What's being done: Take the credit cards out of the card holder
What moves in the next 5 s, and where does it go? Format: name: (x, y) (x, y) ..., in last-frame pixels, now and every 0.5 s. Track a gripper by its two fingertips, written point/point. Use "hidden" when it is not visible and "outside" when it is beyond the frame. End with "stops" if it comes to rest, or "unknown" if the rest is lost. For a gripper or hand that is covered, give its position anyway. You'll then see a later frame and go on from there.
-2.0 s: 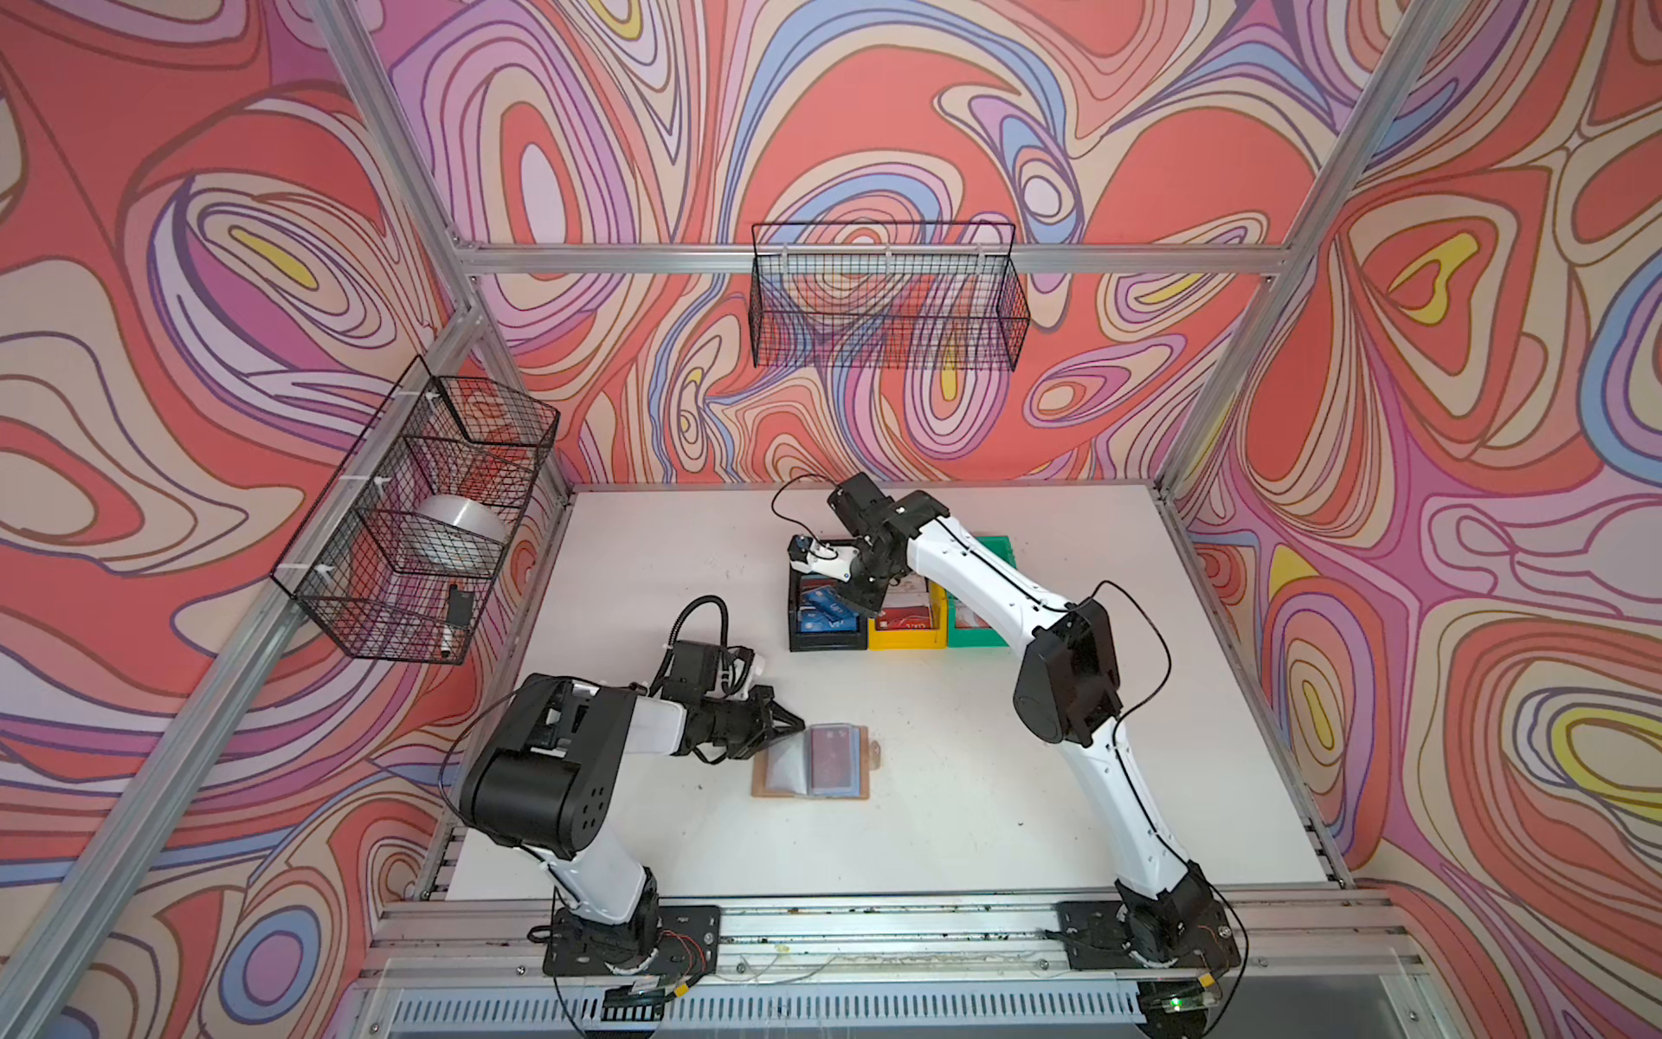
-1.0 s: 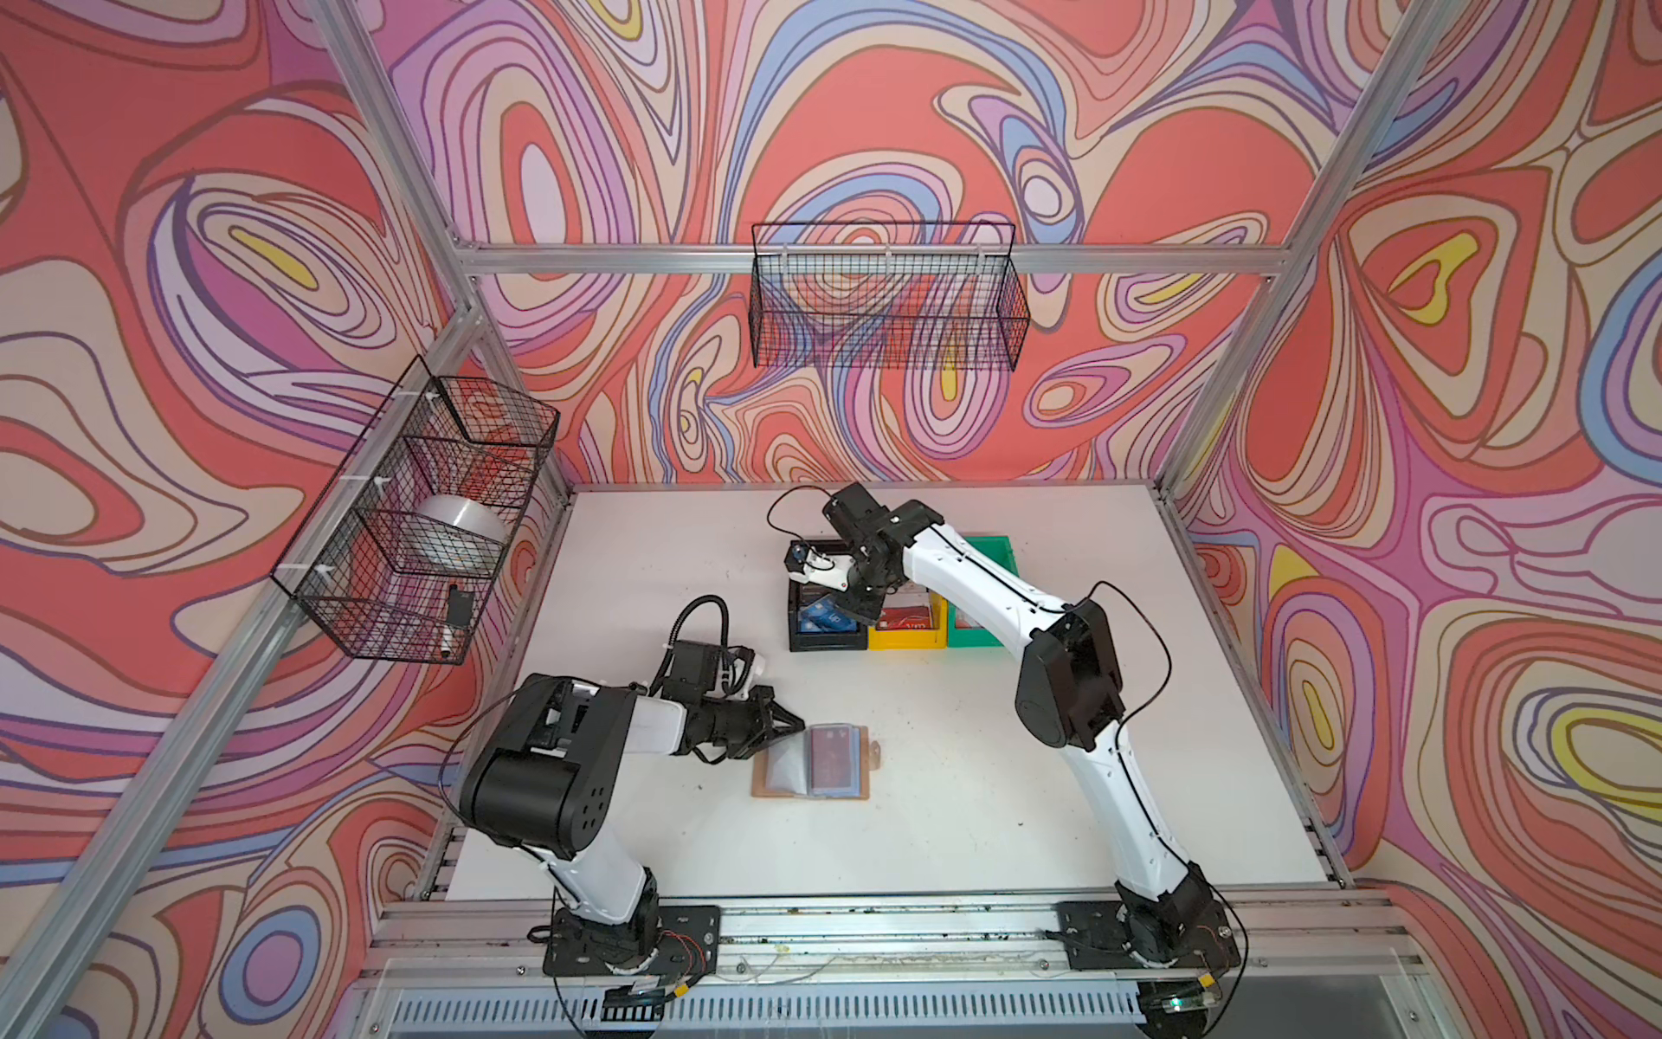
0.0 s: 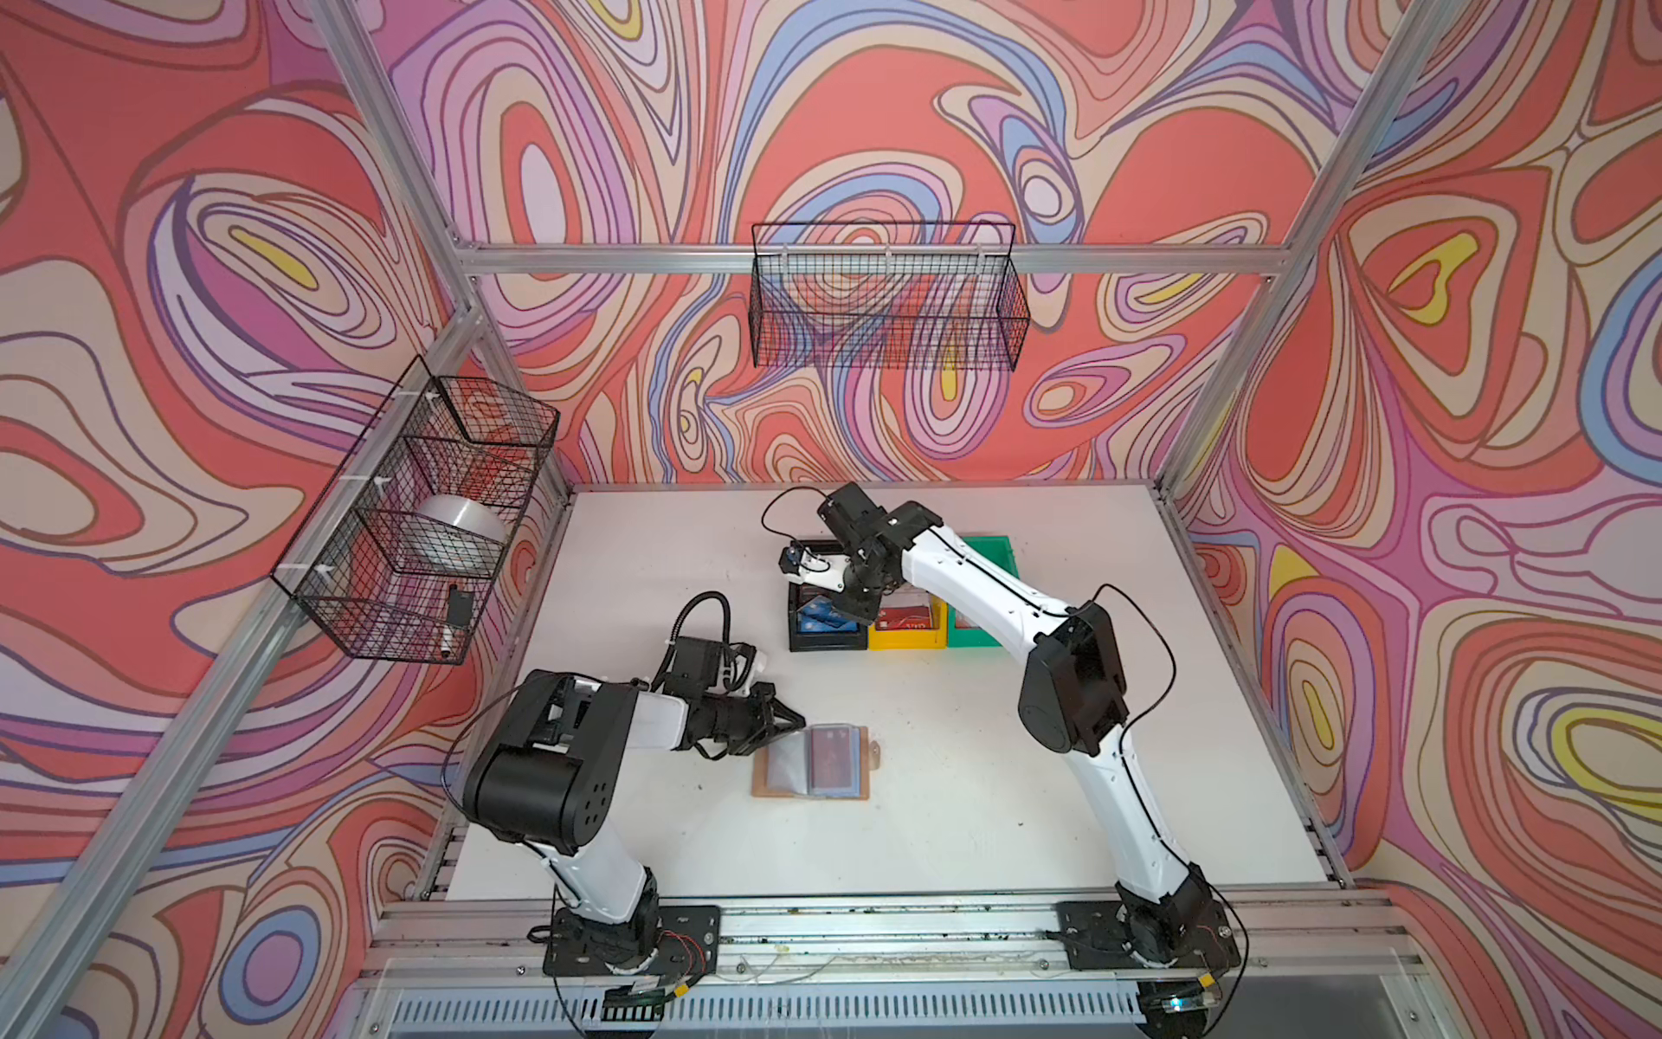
robot's left gripper: (804, 724)/(804, 724) (804, 724)/(804, 724) (804, 724)/(804, 724) (804, 724)/(804, 724) (805, 724)/(805, 724) (804, 723)/(804, 723) (801, 722)/(801, 722) (797, 751)/(797, 751) (792, 759)/(792, 759) stops
robot's right gripper: (844, 604)/(844, 604) (842, 608)/(842, 607) (842, 612)/(843, 612) (843, 610)/(843, 609) (840, 618)/(842, 609) (832, 622)/(838, 609) (851, 737)/(862, 728) (840, 747)/(851, 741) (841, 754)/(853, 748) stops

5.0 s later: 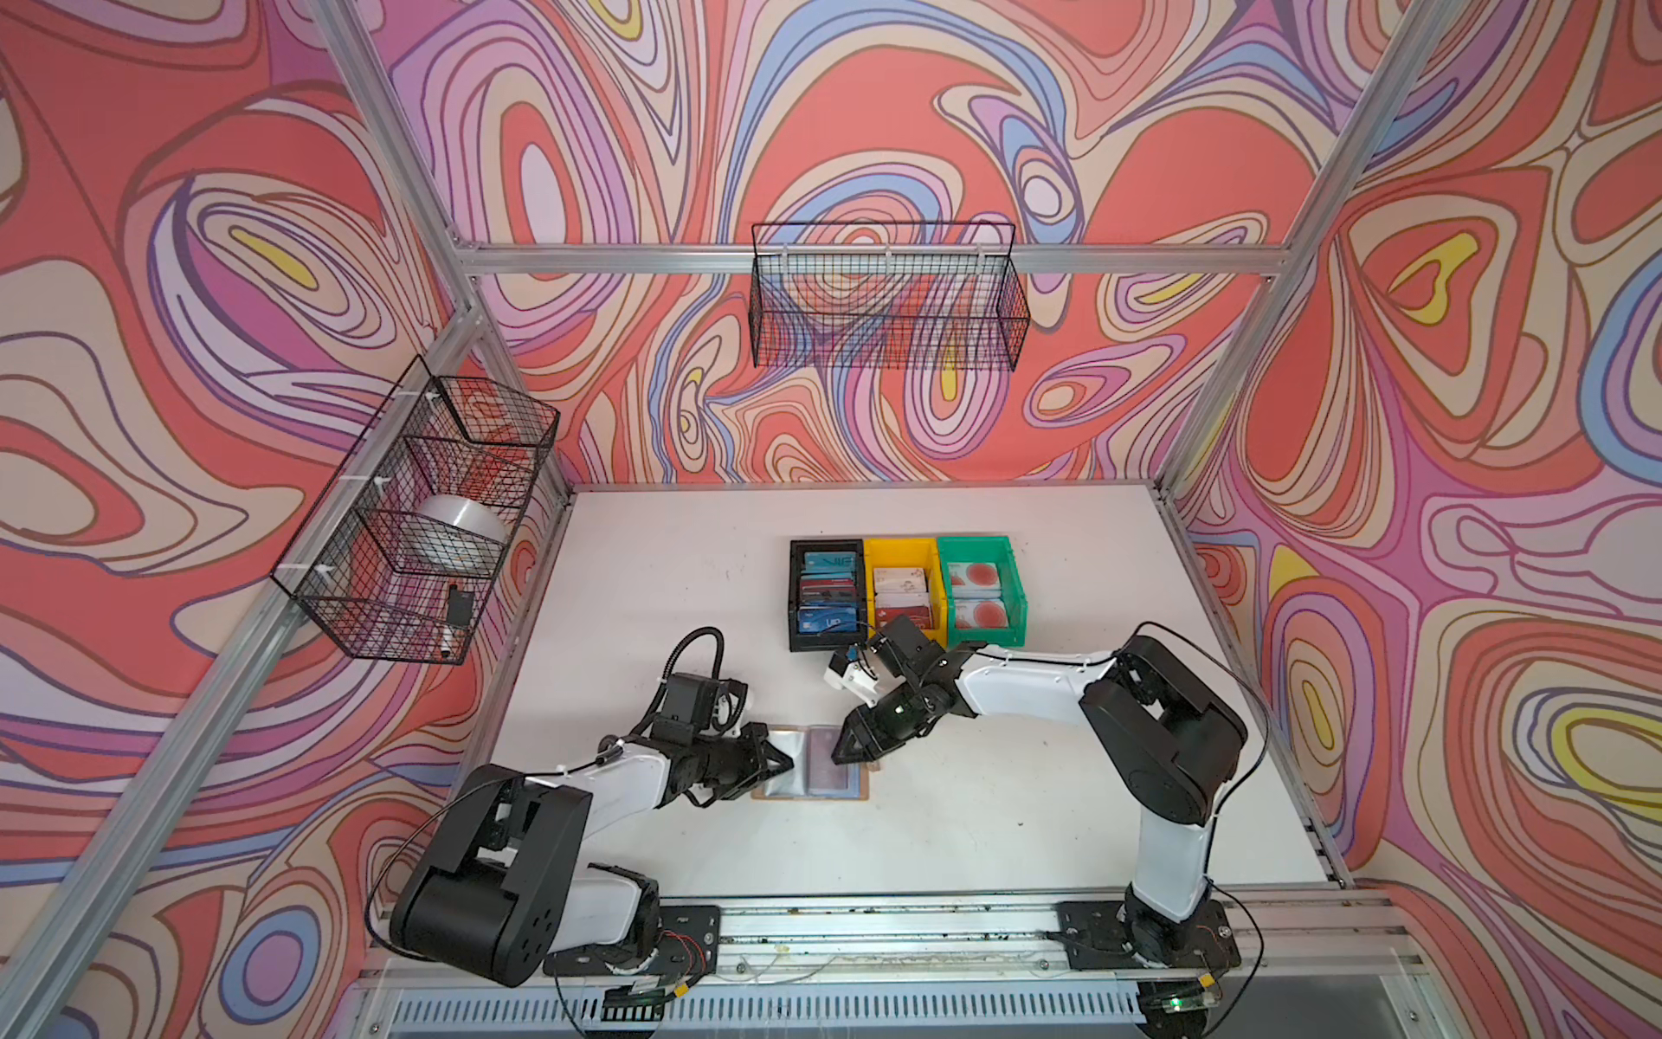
robot's left gripper: (791, 765)/(791, 765) (793, 764)/(793, 764) (793, 764)/(793, 764) (790, 759)/(790, 759) (792, 745)/(792, 745) (804, 760)/(804, 760) (814, 762)/(814, 762) (811, 761)/(811, 761) (809, 758)/(809, 758) (805, 744)/(805, 744) (804, 734)/(804, 734)
robot's right gripper: (834, 760)/(846, 755) (819, 759)/(830, 754) (806, 762)/(816, 757) (800, 767)/(809, 764) (806, 770)/(811, 768) (807, 770)/(811, 769) (814, 764)/(818, 763) (831, 750)/(836, 749) (824, 748)/(829, 747) (813, 751)/(818, 750) (800, 756)/(805, 755)

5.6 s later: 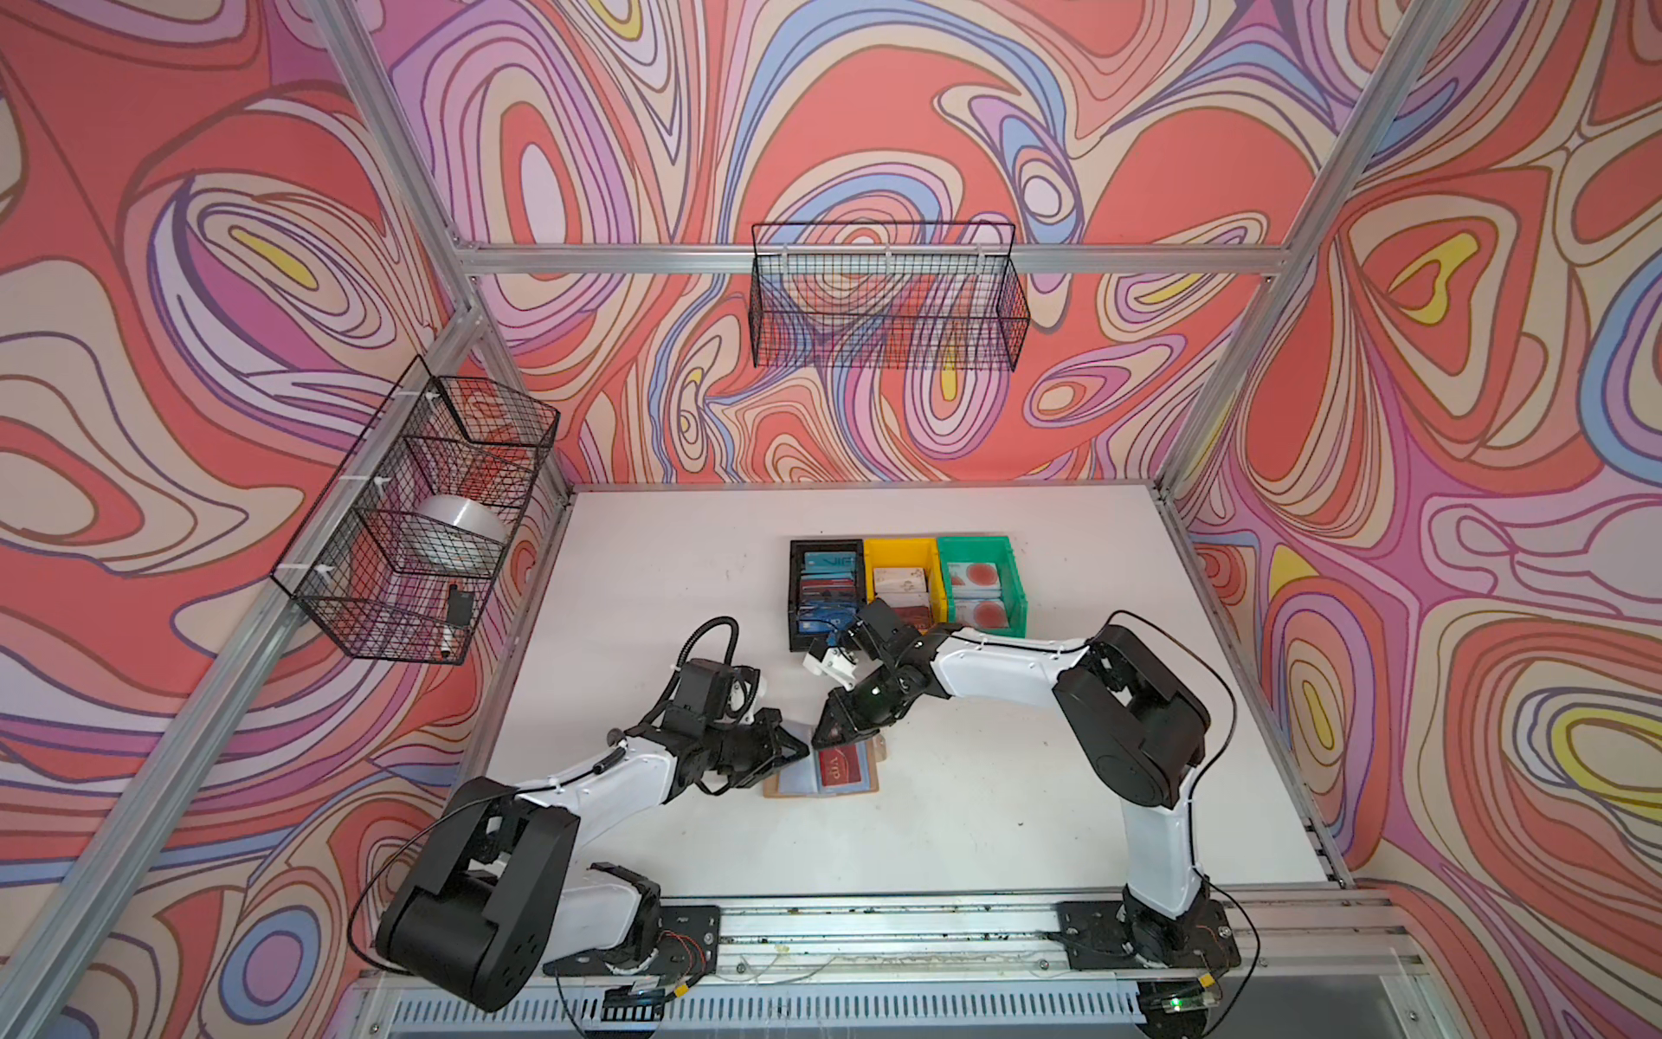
robot's right gripper: (815, 744)/(821, 743) (850, 739)/(857, 737) (852, 740)/(858, 739) (849, 741)/(856, 740) (848, 742)/(855, 741) (848, 743)/(855, 742) (848, 744)/(854, 742) (848, 744)/(854, 743) (841, 751)/(847, 750) stops

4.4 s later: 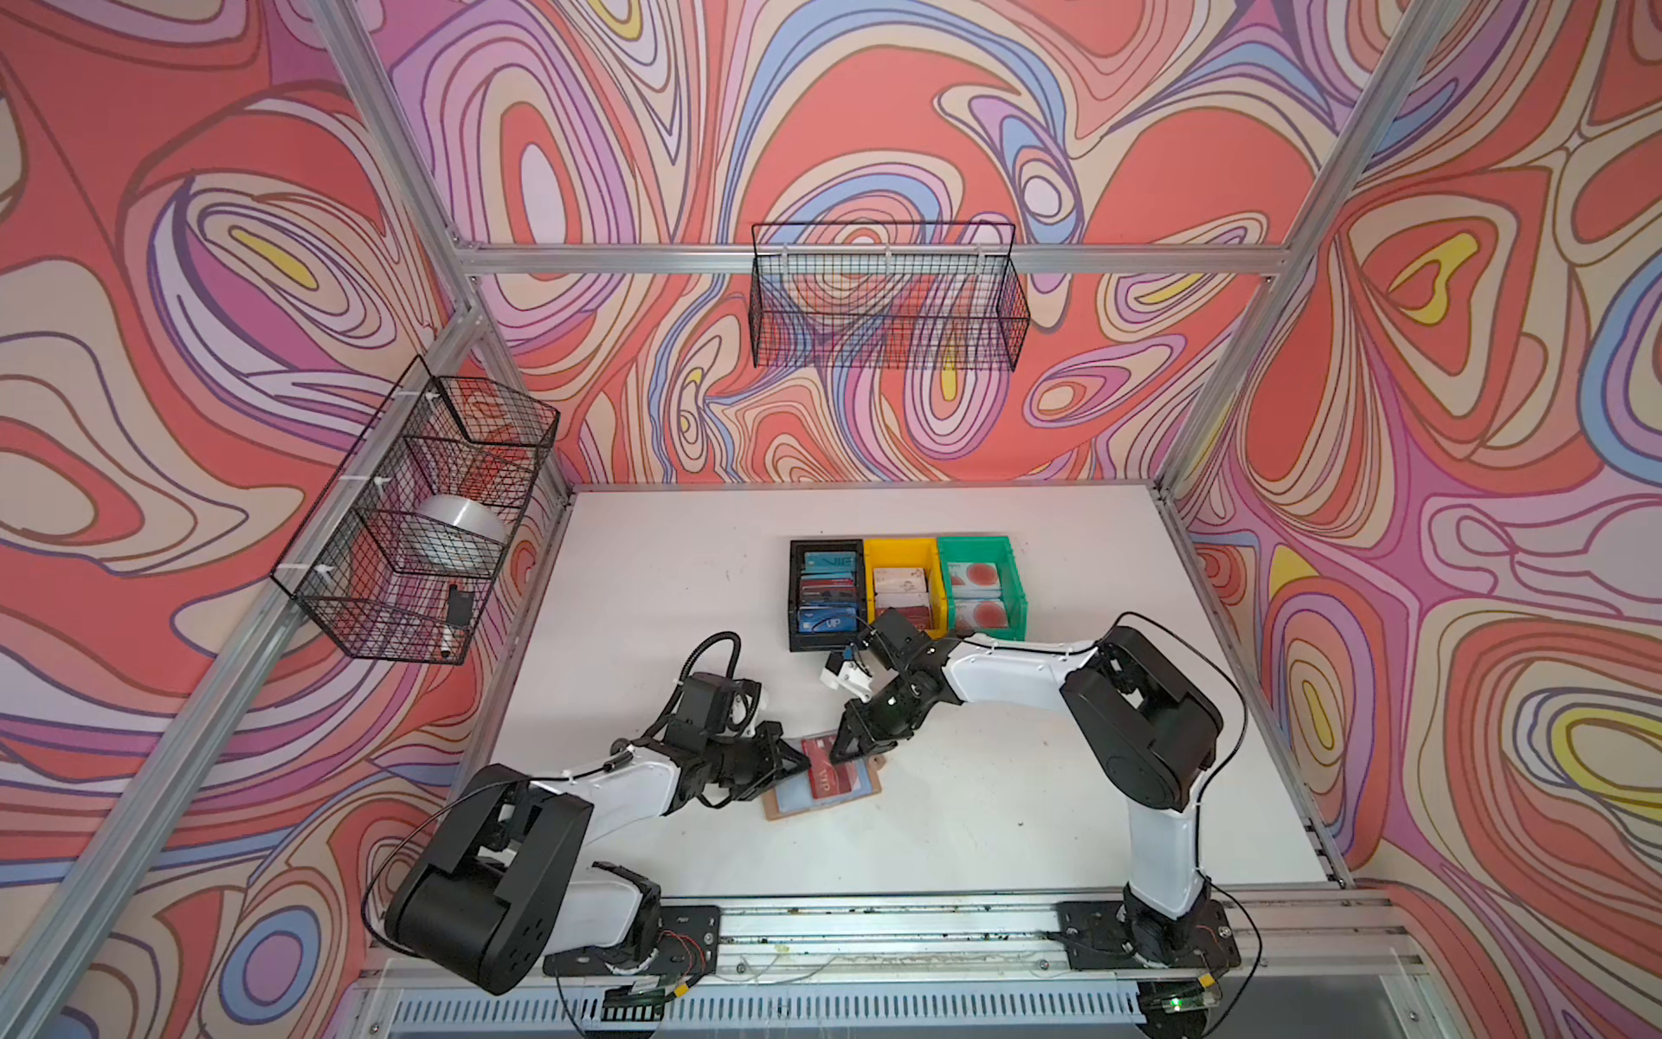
red credit card: (826, 766) (819, 770) (812, 774) (808, 777) (803, 770) (801, 756) (806, 736) stops
robot's left gripper: (808, 765)/(808, 765) (800, 771)/(800, 771) (793, 774)/(793, 774) (790, 778)/(790, 778) (779, 769)/(779, 769) (786, 749)/(786, 749) (792, 733)/(792, 733) stops
robot's right gripper: (832, 761)/(838, 760) (835, 761)/(841, 760) (836, 760)/(843, 759) (836, 760)/(843, 759) (839, 758)/(845, 757) (833, 745)/(840, 744) (824, 735)/(831, 735) (826, 724)/(833, 725) stops

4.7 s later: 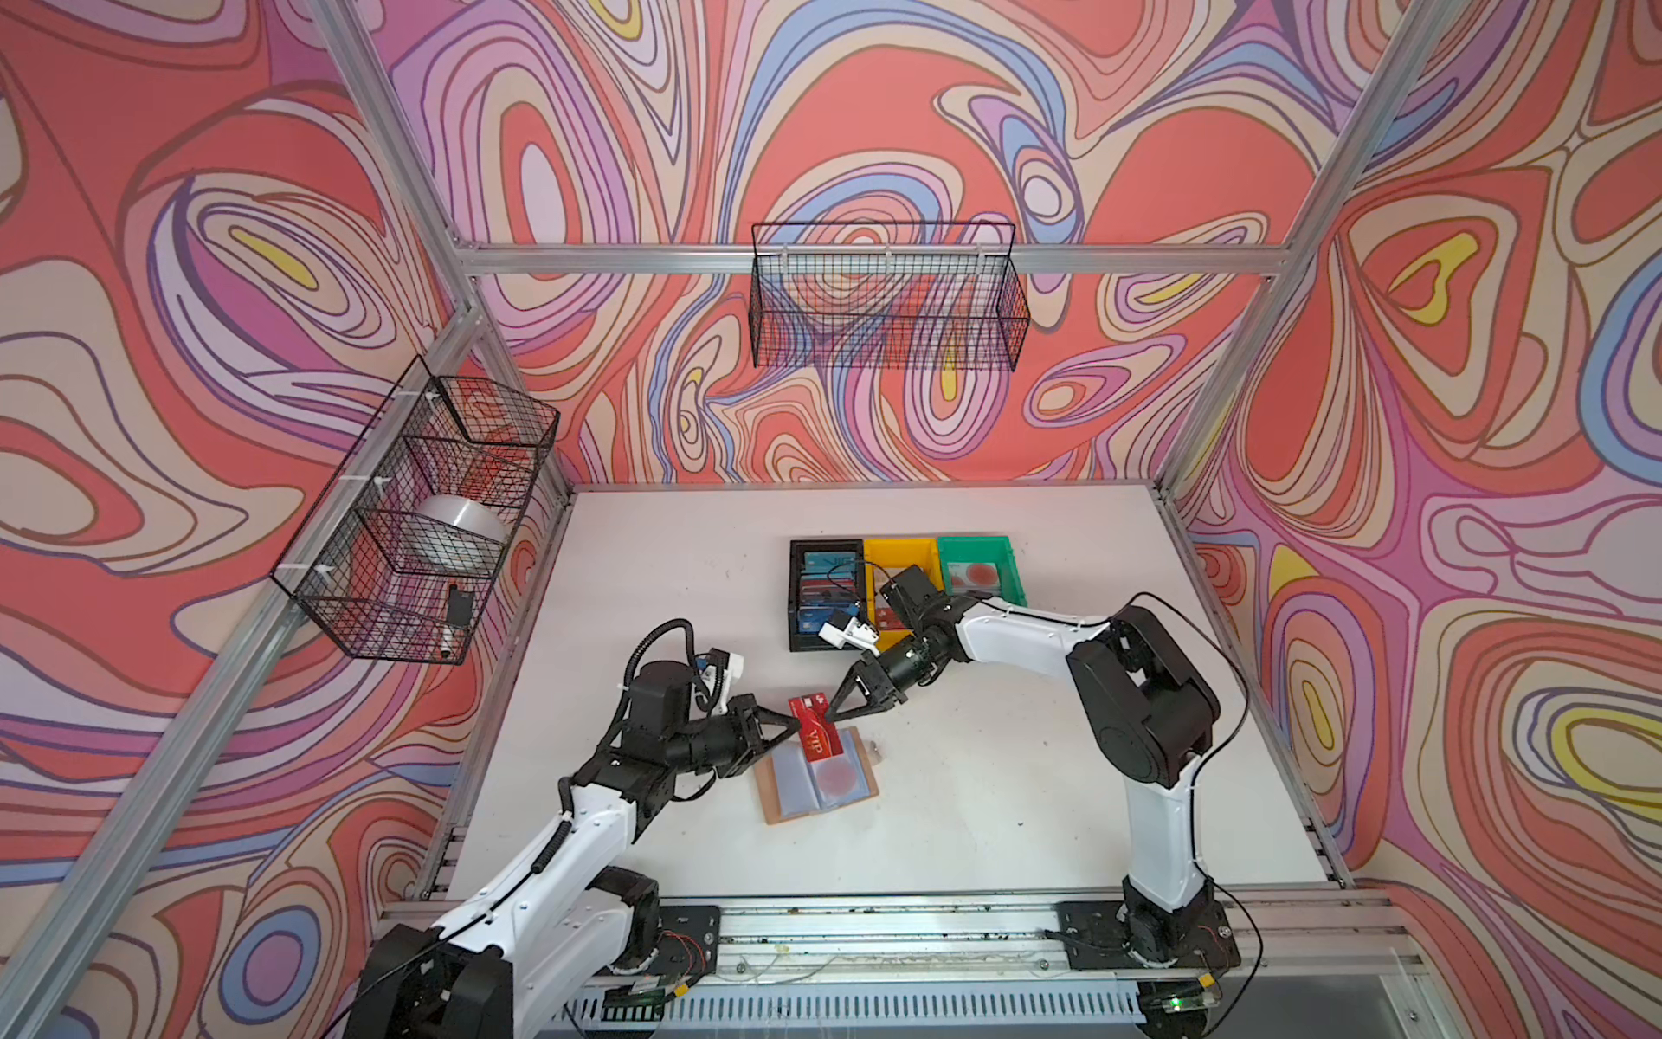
red credit card: (815, 725) (815, 731) (832, 714) (876, 618) (900, 611) stops
robot's right gripper: (826, 718)/(828, 719) (830, 721)/(830, 721) (841, 709)/(841, 709) (890, 602)/(891, 602) (917, 581)/(917, 581) (917, 586)/(917, 585) (913, 608)/(913, 607) (907, 618)/(907, 618) (904, 612)/(905, 612) (900, 607)/(902, 597) (878, 623)/(883, 612)

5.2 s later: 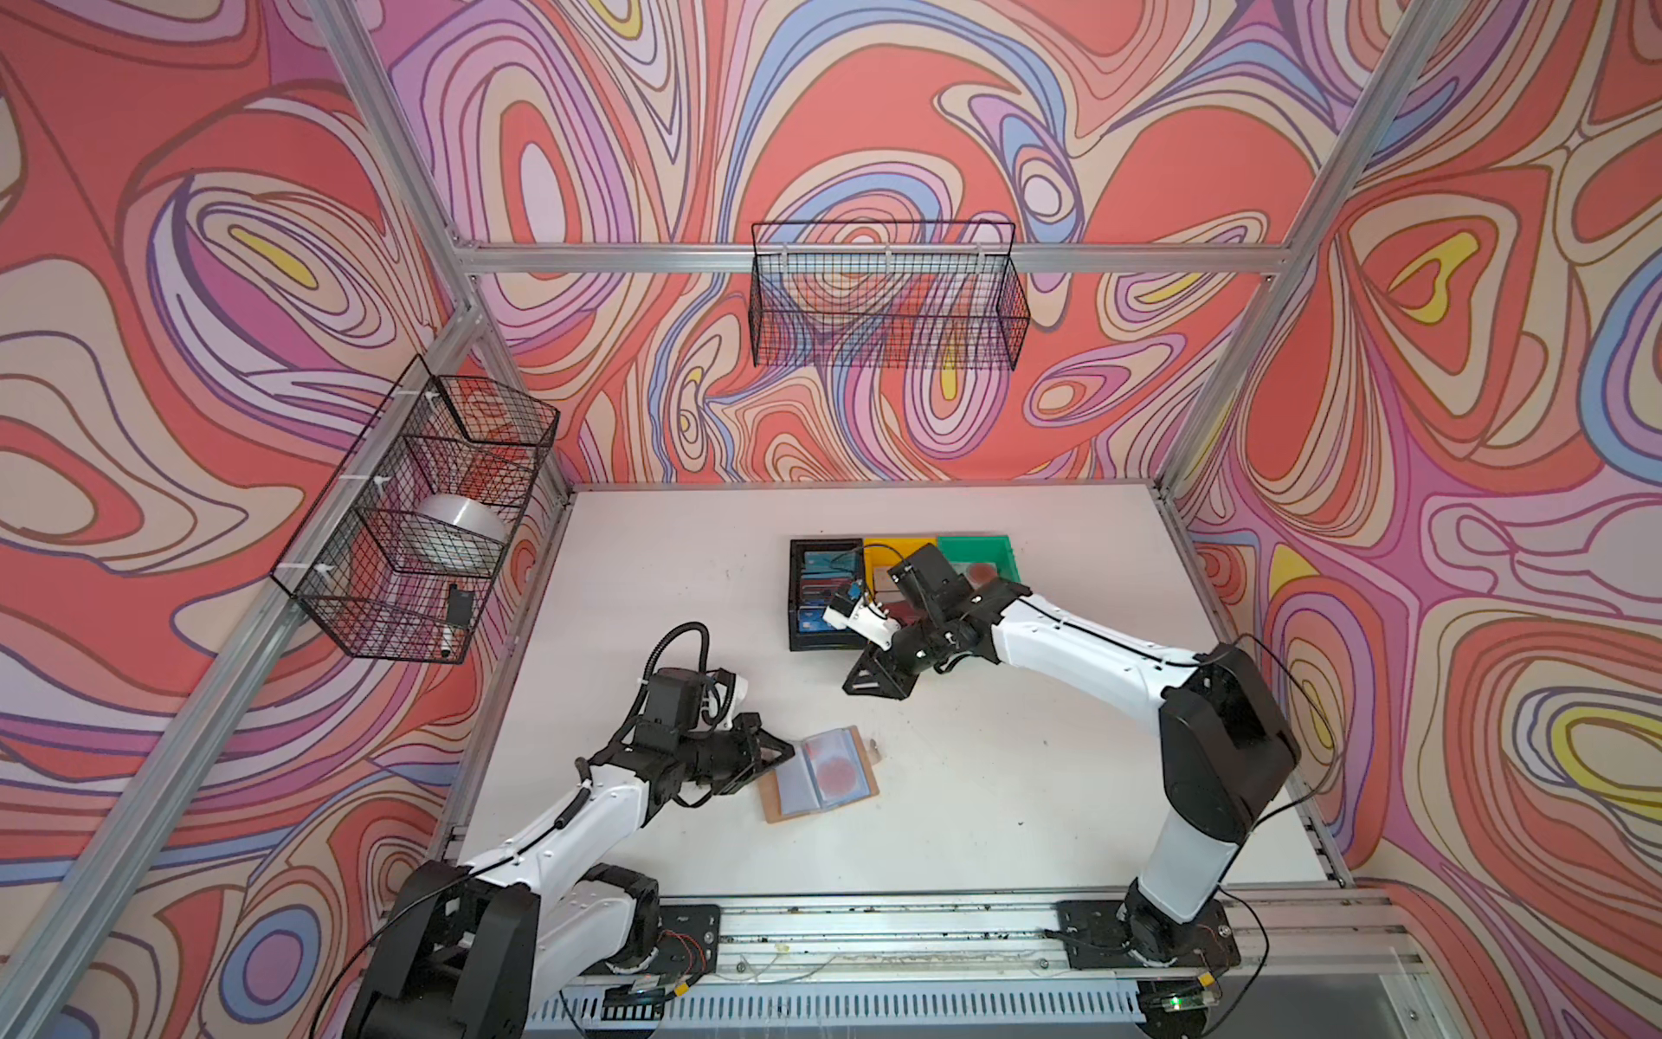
robot's left gripper: (792, 753)/(792, 753) (779, 778)/(779, 778) (777, 783)/(777, 783) (777, 782)/(777, 782) (777, 782)/(777, 782) (770, 770)/(774, 767) (774, 773)/(780, 767) (782, 773)/(790, 765) stops
robot's right gripper: (846, 691)/(851, 682) (840, 744)/(845, 740) (848, 760)/(853, 757) (839, 763)/(844, 760) (826, 769)/(830, 767) stops

